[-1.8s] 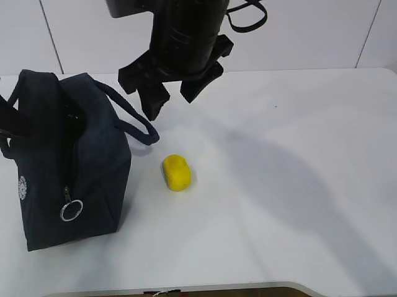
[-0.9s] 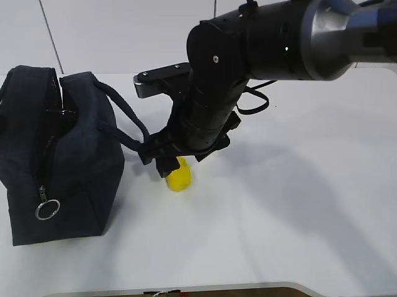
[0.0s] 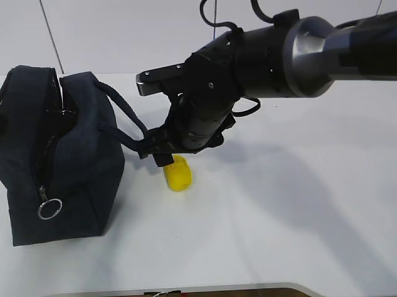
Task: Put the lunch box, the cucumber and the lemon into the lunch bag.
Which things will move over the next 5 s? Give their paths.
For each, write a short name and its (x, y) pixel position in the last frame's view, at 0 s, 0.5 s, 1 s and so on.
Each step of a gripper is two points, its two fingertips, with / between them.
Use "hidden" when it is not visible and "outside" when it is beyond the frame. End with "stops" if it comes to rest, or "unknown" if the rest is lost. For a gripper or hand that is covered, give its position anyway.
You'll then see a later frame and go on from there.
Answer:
yellow lemon: (177, 173) (177, 173) (177, 173) (178, 173) (179, 174) (185, 167) (196, 153) (178, 95) (133, 74) (94, 74) (82, 98)
robot's left gripper: (2, 126)/(3, 126) (2, 126)/(3, 126) (2, 126)/(3, 126) (2, 126)/(3, 125) (2, 125)/(3, 125) (3, 124)/(4, 124) (4, 123)/(5, 123) (6, 122)/(7, 121) (9, 119)/(10, 118) (17, 113)/(18, 113) (18, 112)/(19, 112)
robot's right gripper: (159, 161)/(190, 149) (158, 170)/(188, 159) (158, 172)/(187, 159) (159, 171)/(188, 160) (160, 174)/(188, 163) (167, 173)/(187, 165) (181, 155)/(202, 146) (163, 88)/(187, 82) (113, 65)/(141, 64) (76, 61)/(106, 60) (67, 87)/(96, 86)

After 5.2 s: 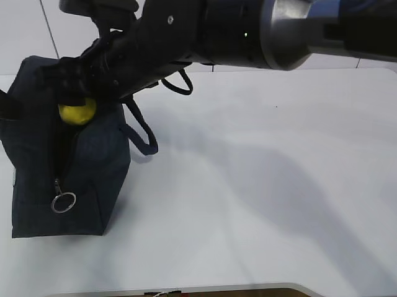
yellow lemon: (78, 108) (74, 117) (72, 117) (77, 119) (79, 119) (79, 119) (79, 119) (79, 119) (79, 119) (80, 120) (86, 121)
robot's left gripper: (18, 112)/(19, 112) (18, 112)/(19, 111) (19, 111)/(20, 110) (19, 111)/(20, 110) (19, 111)/(20, 110) (20, 111)/(20, 110) (20, 111)/(20, 110) (20, 110)/(21, 110) (20, 110)/(21, 109) (20, 110)/(21, 109) (30, 108)/(31, 107)
robot's right gripper: (60, 96)/(89, 96) (58, 111)/(85, 108) (40, 106)/(75, 99) (35, 94)/(71, 87) (90, 91)/(121, 89) (106, 99)/(137, 99) (106, 94)/(138, 98) (100, 105)/(129, 110) (103, 106)/(118, 109) (107, 107)/(114, 108) (114, 107)/(114, 107)

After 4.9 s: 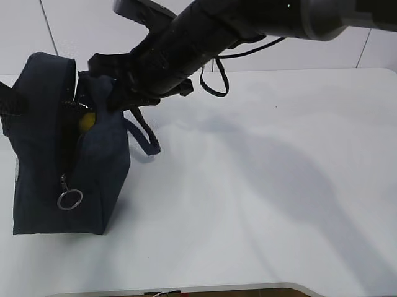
yellow lemon: (83, 120) (102, 123) (133, 120) (161, 117) hidden hidden (207, 104) (207, 99) hidden hidden hidden
navy lunch bag: (68, 145) (91, 140) (127, 137) (163, 131) (186, 129) (202, 127) (206, 122) (208, 117) stops
robot's left gripper: (24, 108)/(25, 107) (55, 97)/(56, 97) (88, 89)/(89, 88) (126, 95)/(126, 94) (144, 94)/(145, 94) (172, 91)/(173, 90) (178, 91)/(179, 90) (177, 87)/(178, 87) (179, 88)/(180, 88) (178, 85)/(179, 85) (178, 84)/(179, 84)
robot's right gripper: (111, 107)/(112, 107) (128, 99)/(128, 99) (154, 89)/(155, 89) (190, 80)/(190, 80) (220, 85)/(220, 85) (232, 77)/(233, 76) (233, 71)/(233, 71) (229, 75)/(229, 75) (227, 74)/(228, 74) (227, 73)/(227, 73) (217, 63)/(237, 60)

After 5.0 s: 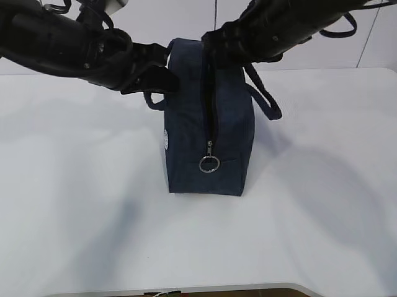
robot's left gripper: (178, 85)/(179, 84) (178, 84)/(179, 84) (177, 94)/(178, 94) (178, 100)/(179, 99) (178, 100)/(179, 100) (178, 100)/(179, 100) (178, 101)/(179, 101) (179, 103)/(180, 103) stops
robot's right gripper: (217, 64)/(236, 61) (225, 43)/(247, 40) (218, 77)/(238, 73) (214, 166)/(231, 157) (218, 202)/(233, 189) (230, 222)/(244, 202) (235, 216)/(247, 193) (209, 216)/(218, 192) (206, 197)/(215, 177) (207, 190)/(217, 171) (197, 187)/(206, 169)

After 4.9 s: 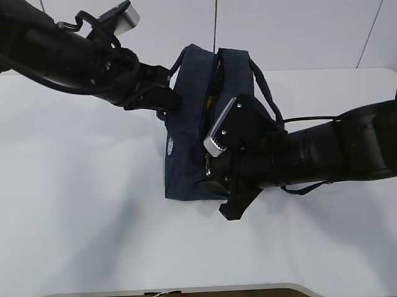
robot's left gripper: (181, 105)/(181, 105) (180, 105)/(181, 105) (180, 105)/(181, 105) (180, 105)/(181, 105) (180, 105)/(181, 105) (180, 105)/(181, 105) (180, 105)/(181, 105) (180, 105)/(181, 105) (178, 105)/(183, 104) (174, 106)/(188, 104) (173, 105)/(192, 102)
robot's right gripper: (197, 187)/(206, 169) (194, 192)/(203, 174) (194, 186)/(204, 168) (195, 182)/(202, 170) (196, 181)/(201, 171) (198, 175)/(198, 175) (201, 174)/(201, 174) (203, 175)/(203, 175) (203, 187)/(203, 187) (208, 187)/(208, 187) (210, 190)/(210, 190)

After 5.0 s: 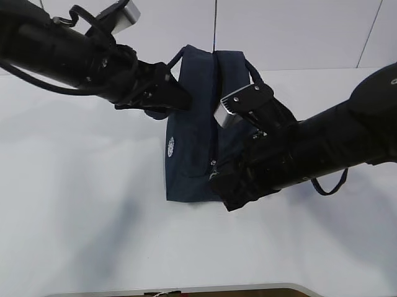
robot's left gripper: (173, 105)/(192, 102) (163, 75)/(182, 75) (164, 110)/(181, 115) (172, 122)/(189, 128) (178, 134)/(195, 139) (188, 137)/(189, 138) (189, 138)/(189, 138) (190, 136)/(190, 136) (190, 134)/(190, 134) stops
robot's right gripper: (210, 190)/(210, 190) (209, 192)/(210, 192) (209, 192)/(209, 192) (209, 193)/(209, 193) (203, 186)/(203, 186) (210, 191)/(210, 191) (209, 188)/(209, 188) (218, 169)/(218, 168) (215, 161)/(215, 160) (217, 139)/(218, 139) (217, 131)/(217, 130)

